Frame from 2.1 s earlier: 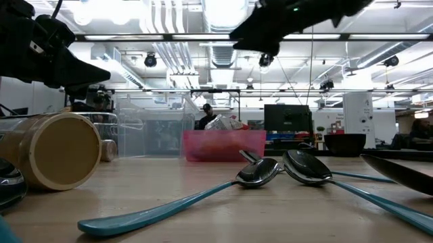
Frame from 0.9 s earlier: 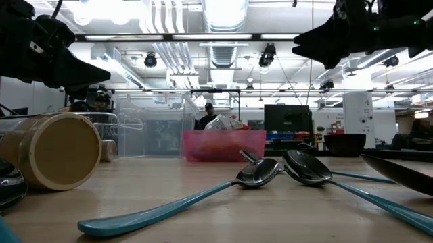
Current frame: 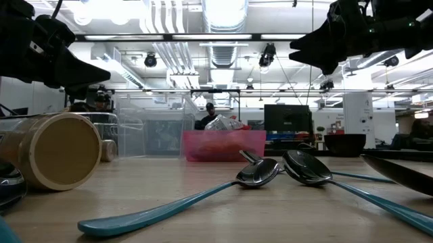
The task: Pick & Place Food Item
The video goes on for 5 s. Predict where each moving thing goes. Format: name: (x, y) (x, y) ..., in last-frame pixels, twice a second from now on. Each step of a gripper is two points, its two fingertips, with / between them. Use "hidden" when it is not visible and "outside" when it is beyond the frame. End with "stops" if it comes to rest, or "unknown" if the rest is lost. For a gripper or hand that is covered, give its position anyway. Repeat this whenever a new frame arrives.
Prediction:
robot's left gripper: (109, 77)/(109, 77) (109, 78)/(109, 78) (110, 65)/(110, 65) (117, 66)/(117, 66) (104, 83)/(104, 83) (93, 94)/(93, 94) (98, 97)/(98, 97) (83, 116)/(89, 115) (80, 132)/(83, 135) (74, 151)/(73, 158) (71, 156)/(70, 163)

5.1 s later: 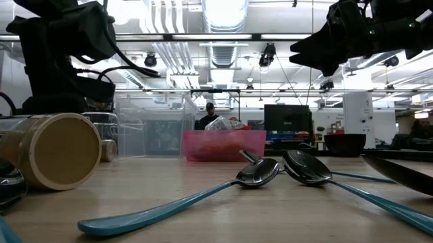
colorful snack bag: hidden hidden hidden (103, 147) (149, 132) (180, 139) (225, 125) (240, 100) (228, 99) (225, 106) (224, 115)
robot's left gripper: (71, 156)/(70, 163) (74, 159)/(74, 160) (85, 158)/(85, 158) (145, 129)/(145, 129) (183, 97)/(183, 97) (220, 110)/(220, 110) (247, 88)/(247, 88) (252, 54)/(252, 54) (235, 65)/(235, 65) (227, 78)/(227, 78) (232, 94)/(232, 94)

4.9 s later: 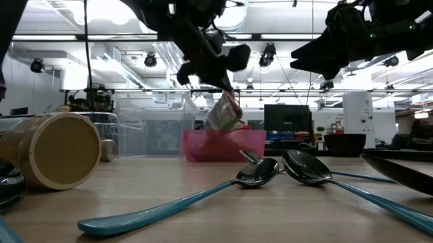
robot's left gripper: (229, 89)/(230, 89) (237, 100)/(238, 100) (230, 100)/(245, 97) (228, 92)/(250, 87) (216, 70)/(236, 61) (182, 63)/(200, 49) (146, 67)/(166, 51) (74, 59)/(119, 37) outside/(85, 26) outside/(88, 74) outside/(78, 112)

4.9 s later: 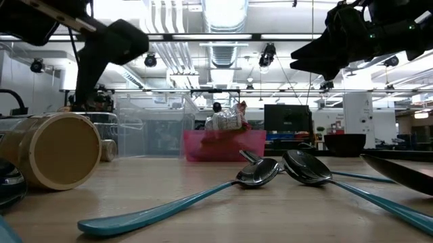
spice jar with tan lid: (43, 152) (41, 152) (42, 152) (51, 152) (72, 151) (93, 150) (108, 149) (119, 149) (122, 149) stops
robot's left gripper: outside/(80, 104) outside/(70, 150) outside/(65, 167) outside/(68, 165) (21, 167)/(84, 162) (69, 161)/(122, 155) (105, 152)/(141, 148) (124, 148)/(147, 151) (131, 146)/(143, 152) stops

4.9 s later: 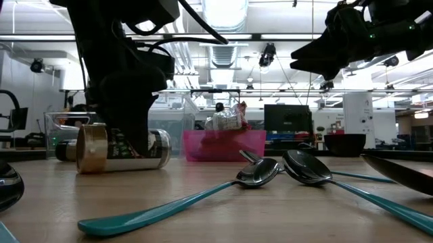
spice jar with tan lid: (123, 149) (125, 149) (127, 149) (128, 149) (128, 149) (130, 145) (151, 108) (161, 73) (162, 63) (157, 86) (160, 107)
robot's left gripper: (131, 146)/(144, 152) (133, 146)/(145, 152) (136, 146)/(146, 152) (137, 146)/(147, 151) (137, 146)/(146, 151) (138, 143)/(148, 147) (155, 109)/(168, 107) (167, 55)/(185, 49) (156, 63)/(175, 59) (152, 88)/(168, 84) (153, 109)/(170, 106)

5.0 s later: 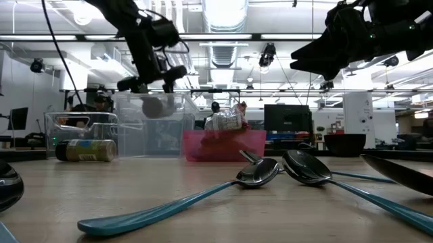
spice jar with tan lid: (160, 107) (162, 114) (163, 121) (164, 125) (164, 124) (166, 117) (166, 119) (165, 131) (161, 143) stops
robot's left gripper: (153, 109)/(170, 106) (155, 117)/(173, 115) (160, 122)/(178, 121) (155, 129)/(173, 129) (159, 127)/(177, 127) (167, 116)/(177, 115) (170, 118)/(176, 118) (169, 132)/(174, 132) (163, 146)/(168, 146) (163, 147)/(169, 146) (164, 140)/(171, 139)

